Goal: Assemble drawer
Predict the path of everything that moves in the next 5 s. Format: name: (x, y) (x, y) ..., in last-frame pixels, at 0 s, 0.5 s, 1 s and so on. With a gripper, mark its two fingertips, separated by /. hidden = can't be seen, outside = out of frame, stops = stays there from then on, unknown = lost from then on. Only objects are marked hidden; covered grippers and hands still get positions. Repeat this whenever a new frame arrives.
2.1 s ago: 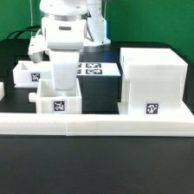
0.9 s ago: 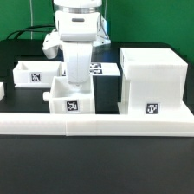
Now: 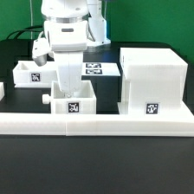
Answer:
white drawer with knob: (73, 101) (73, 101) (73, 98) (76, 91) (78, 84) (79, 87) (81, 91) (84, 96) (88, 99) (92, 100) (101, 101)
gripper: (68, 97)/(66, 82) (69, 99)/(67, 84) (68, 92)/(68, 90) (69, 91)/(69, 90) (76, 77)/(76, 77) (76, 79)/(76, 79) (80, 88)/(80, 87) (82, 90)/(82, 89) (89, 93)/(90, 93) (94, 95)/(95, 95) (99, 95)/(99, 95)

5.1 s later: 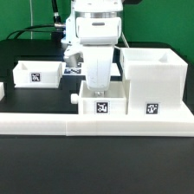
white drawer with knob: (102, 101) (107, 102) (107, 102) (109, 103) (110, 103) (110, 105) (110, 105) (110, 105) (110, 105) (111, 105) (115, 105)
gripper: (100, 96)/(100, 95) (103, 97)/(102, 96) (103, 97)/(103, 96) (103, 98)/(103, 97) (106, 98)/(106, 97) (106, 98)/(106, 97) (106, 89)/(105, 79) (81, 78)/(79, 66) (64, 91)/(61, 77) (66, 102)/(64, 85) (89, 106)/(86, 89)

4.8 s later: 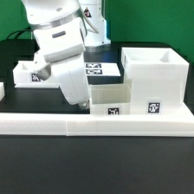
white drawer with knob: (113, 105) (119, 104) (129, 104) (137, 104) (144, 103) stops
gripper: (83, 105)/(80, 89) (88, 106)/(84, 89) (101, 107)/(94, 90) (107, 108)/(100, 92) (117, 108)/(108, 91) (97, 109)/(89, 91) (81, 91)/(76, 78) (73, 85)/(73, 74) (55, 81)/(66, 70) (47, 79)/(66, 69) (42, 69)/(68, 62)

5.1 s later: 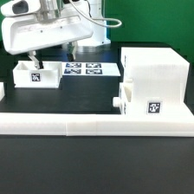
white drawer with knob: (38, 74) (38, 74) (38, 74) (38, 74) (38, 74) (41, 74) (48, 71) (54, 68) (59, 68) (66, 69) (76, 71)
gripper: (42, 67)/(68, 61) (42, 66)/(70, 62) (51, 69)/(77, 67) (47, 76)/(72, 74) (52, 76)/(68, 75) (59, 76)/(61, 75) (59, 75)/(61, 75) (74, 65)/(76, 65) (76, 63)/(78, 63) (77, 65)/(78, 65) (75, 68)/(76, 67)

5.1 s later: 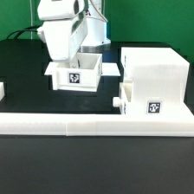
white drawer with knob: (77, 72) (82, 73) (90, 77) (95, 78) (100, 79) (102, 78) (102, 80) (105, 83) (109, 83) (110, 84) (111, 84)
gripper: (75, 68)/(76, 67) (76, 70)/(76, 69) (83, 74)/(83, 73) (86, 76)/(86, 75) (89, 76)/(89, 75) (91, 76)/(91, 75) (92, 77)/(92, 77) (93, 80)/(93, 79) (97, 79)/(97, 79) (98, 82)/(98, 81) (101, 82)/(101, 81)

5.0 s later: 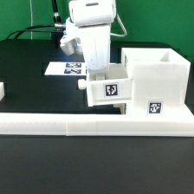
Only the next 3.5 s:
white drawer with knob: (111, 84) (109, 84) (110, 84) (110, 84) (110, 84) (112, 83) (124, 83) (141, 83)
gripper: (101, 82)/(101, 81) (102, 81)/(102, 81) (103, 84)/(104, 77) (98, 68)/(99, 58) (86, 59)/(88, 49) (65, 79)/(68, 67) (86, 86)/(90, 72) (111, 90)/(113, 75)

